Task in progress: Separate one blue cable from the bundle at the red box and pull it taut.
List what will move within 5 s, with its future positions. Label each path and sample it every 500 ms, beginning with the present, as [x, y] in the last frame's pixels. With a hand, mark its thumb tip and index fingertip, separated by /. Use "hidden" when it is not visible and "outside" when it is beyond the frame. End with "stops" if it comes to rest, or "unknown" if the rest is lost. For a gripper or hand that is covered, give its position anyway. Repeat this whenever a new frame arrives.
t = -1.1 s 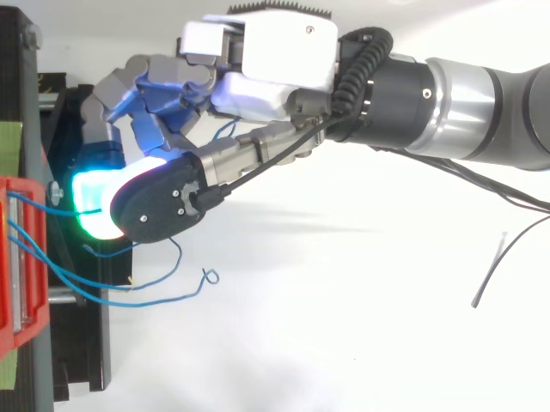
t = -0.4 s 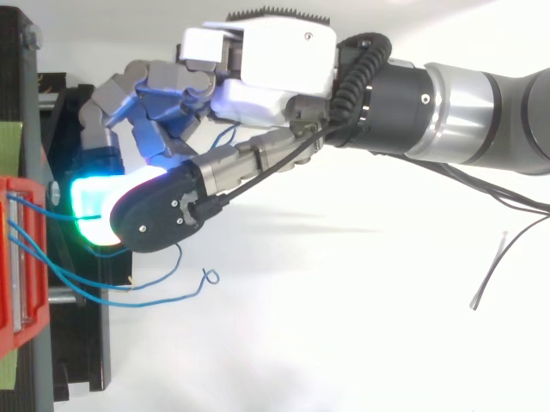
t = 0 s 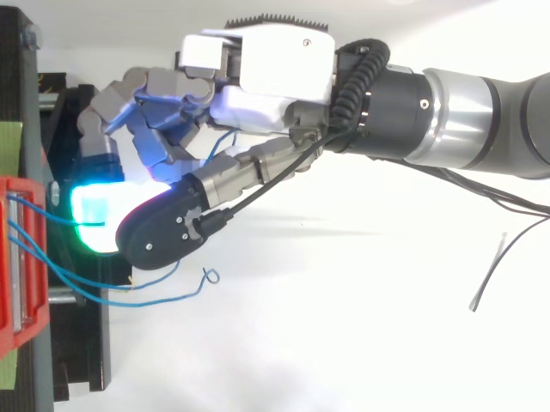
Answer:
blue cable: [122, 216] [124, 221] [127, 227] [138, 253] [149, 278] [169, 282] [183, 271] [182, 278] stops
blue cable with yellow tie: [116, 284] [116, 284] [116, 284] [111, 306] [107, 328] [107, 346] [98, 357] stops
blue cable with curled end: [112, 300] [114, 295] [113, 296] [110, 317] [106, 337] [98, 359] [91, 373] stops
robot hand: [120, 250]/[104, 245] [127, 256]/[107, 249] [134, 264]/[118, 255] [152, 289]/[137, 278] [171, 315]/[156, 301] [209, 314]/[195, 303] [236, 302]/[221, 294] [237, 312]/[219, 302] stops

